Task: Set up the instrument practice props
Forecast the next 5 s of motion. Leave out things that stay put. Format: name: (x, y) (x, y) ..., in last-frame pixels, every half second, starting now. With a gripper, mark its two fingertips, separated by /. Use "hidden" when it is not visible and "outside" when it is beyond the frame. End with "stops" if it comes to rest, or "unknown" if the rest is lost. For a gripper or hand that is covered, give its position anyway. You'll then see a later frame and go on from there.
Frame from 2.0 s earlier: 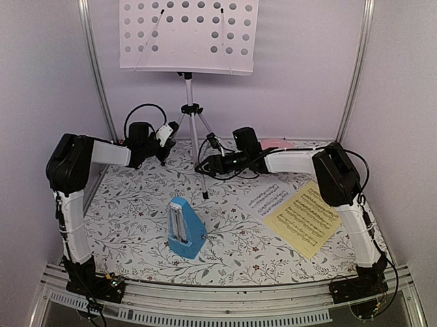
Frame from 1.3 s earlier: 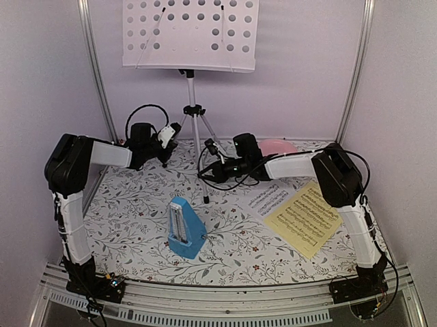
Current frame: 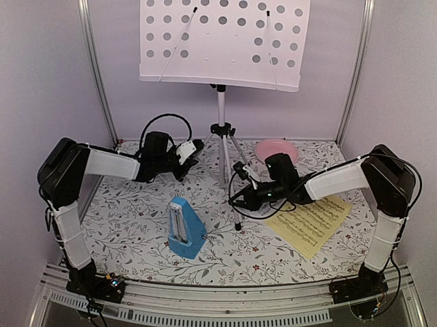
yellow sheet music: (308, 218) (308, 218) (308, 218) (308, 218) (308, 218) (308, 218) (308, 218) (307, 218) (305, 217) (309, 210) (316, 200)
robot's left gripper: (194, 159)/(195, 162) (197, 157)/(198, 160) (190, 163)/(195, 174) (177, 152)/(191, 170) (163, 142)/(184, 155) (175, 149)/(195, 162) (174, 150)/(194, 163) (171, 148)/(192, 162) (171, 146)/(192, 160) (170, 143)/(191, 158) (186, 135)/(203, 155)
robot's right gripper: (229, 203)/(231, 202) (227, 203)/(228, 202) (223, 214)/(230, 208) (243, 178)/(256, 174) (306, 169)/(323, 181) (341, 192)/(356, 210) (338, 204)/(348, 219) (338, 204)/(346, 215) (340, 204)/(344, 211) (343, 198)/(344, 199) (338, 167)/(338, 167)

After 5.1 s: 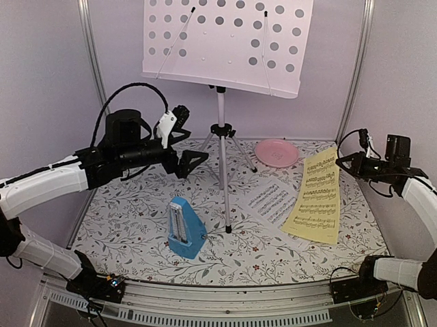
yellow sheet music: (317, 199) (313, 191) (295, 194) (282, 201) (273, 202) (267, 193) (265, 192) (265, 158) (258, 106) (245, 60) (231, 44)
robot's left gripper: (191, 135)/(208, 157) (231, 144)/(238, 170) (242, 153)/(245, 185) (245, 170)/(245, 192) (243, 176)/(243, 176) (240, 173)/(240, 173) (240, 172)/(240, 172) (222, 134)/(228, 154) (165, 58)/(184, 70) (149, 50)/(168, 60) (162, 33)/(175, 41)
robot's right gripper: (337, 162)/(337, 162) (332, 156)/(332, 156) (312, 161)/(312, 161) (293, 167)/(293, 167) (289, 178)/(289, 162) (286, 185)/(289, 173) (282, 187)/(284, 181) (281, 164)/(281, 164) (291, 88)/(291, 88) (276, 48)/(276, 48) (261, 26)/(261, 26)

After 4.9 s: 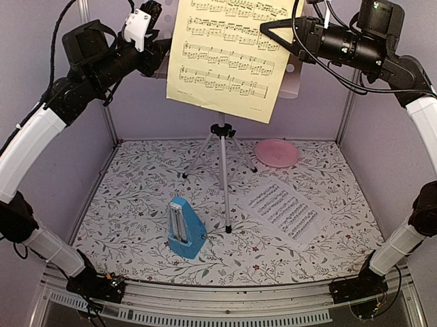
yellow sheet music: (230, 45) (240, 37) (244, 36) (239, 35) (230, 32) (217, 30) (205, 31) (195, 31) (191, 30) (195, 35) (194, 35)
robot's left gripper: (158, 34)/(172, 42) (173, 32)/(182, 39) (181, 37)/(182, 38) (174, 38)/(175, 38) (181, 37)/(181, 37) (182, 37)/(183, 37) (185, 37)/(185, 38) (186, 38)/(186, 38) (186, 38)/(187, 38) (179, 35)/(187, 41) (149, 28)/(162, 35)
robot's right gripper: (261, 27)/(261, 27) (264, 20)/(264, 20) (265, 19)/(265, 19) (266, 17)/(266, 17) (257, 12)/(257, 12) (236, 13)/(236, 13) (225, 11)/(225, 11) (213, 14)/(213, 14) (203, 19)/(205, 18) (205, 16)/(215, 9) (209, 17)/(227, 7)

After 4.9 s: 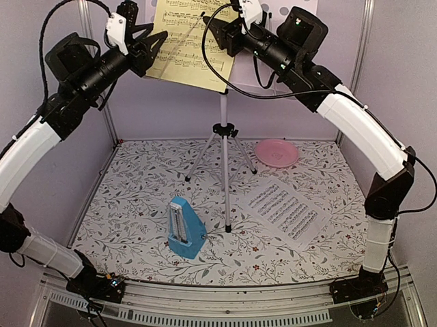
yellow sheet music: (194, 35) (193, 35) (193, 35) (193, 35) (192, 35) (188, 33) stops
robot's left gripper: (153, 27)/(166, 35) (137, 39)/(146, 42) (144, 37)/(151, 39) (151, 34)/(157, 36) (157, 31)/(157, 31) (152, 33)/(152, 33) (148, 31)/(148, 31) (148, 34)/(148, 34) (138, 37)/(149, 39) (122, 52)/(138, 55) (153, 123)/(167, 133)
robot's right gripper: (205, 18)/(223, 7) (218, 14)/(236, 6) (219, 21)/(233, 15) (221, 21)/(231, 18) (224, 20)/(225, 19) (218, 20)/(218, 20) (218, 14)/(218, 14) (216, 13)/(216, 13) (204, 19)/(230, 9) (238, 21)/(265, 6) (259, 140)/(271, 114)

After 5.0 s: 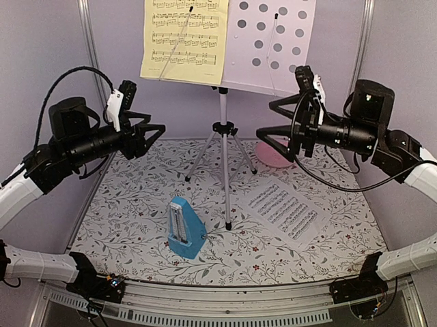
white sheet music: (283, 211) (283, 211) (283, 211) (283, 211) (283, 211) (283, 209) (285, 210) (288, 209) (290, 206) (294, 198) (291, 190)
robot's left gripper: (151, 118)/(165, 128) (196, 163)/(206, 178) (254, 194)/(259, 206) (273, 214)/(277, 224) (270, 218)/(273, 226) (268, 217)/(270, 223) (269, 217)/(271, 223) (269, 217)/(271, 223) (272, 210)/(275, 218) (269, 192)/(275, 205) (268, 188)/(274, 202)
robot's right gripper: (257, 131)/(270, 105) (272, 175)/(290, 170) (311, 185)/(327, 198) (322, 193)/(338, 209) (319, 205)/(337, 219) (310, 198)/(323, 212) (305, 194)/(313, 209) (309, 195)/(311, 203) (319, 193)/(319, 193) (324, 186)/(324, 186) (317, 180)/(317, 180)

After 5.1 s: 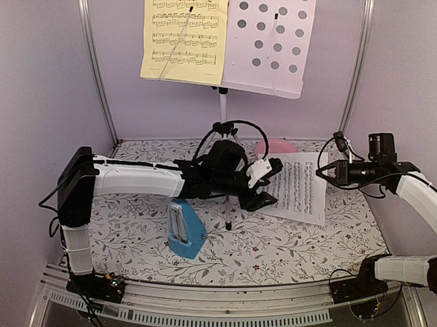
white sheet music: (291, 187) (288, 193) (286, 199) (283, 203) (278, 198) (276, 181) (251, 109) (228, 49) (216, 32) (209, 28) (212, 27)
robot's left gripper: (268, 184)/(275, 201) (266, 176)/(271, 199) (263, 161)/(266, 188) (263, 181)/(263, 191) (262, 186)/(262, 196) (259, 182)/(259, 182) (236, 121)/(236, 121) (201, 36)/(201, 36) (193, 17)/(193, 17) (190, 21)/(190, 21) (194, 16)/(194, 16)
robot's right gripper: (317, 173)/(317, 173) (315, 171)/(315, 171) (304, 184)/(304, 184) (300, 176)/(300, 176) (296, 178)/(296, 178) (292, 173)/(297, 165) (303, 67)/(314, 65) (288, 31)/(304, 38) (276, 32)/(289, 39) (272, 32)/(283, 40) (272, 35)/(279, 42)

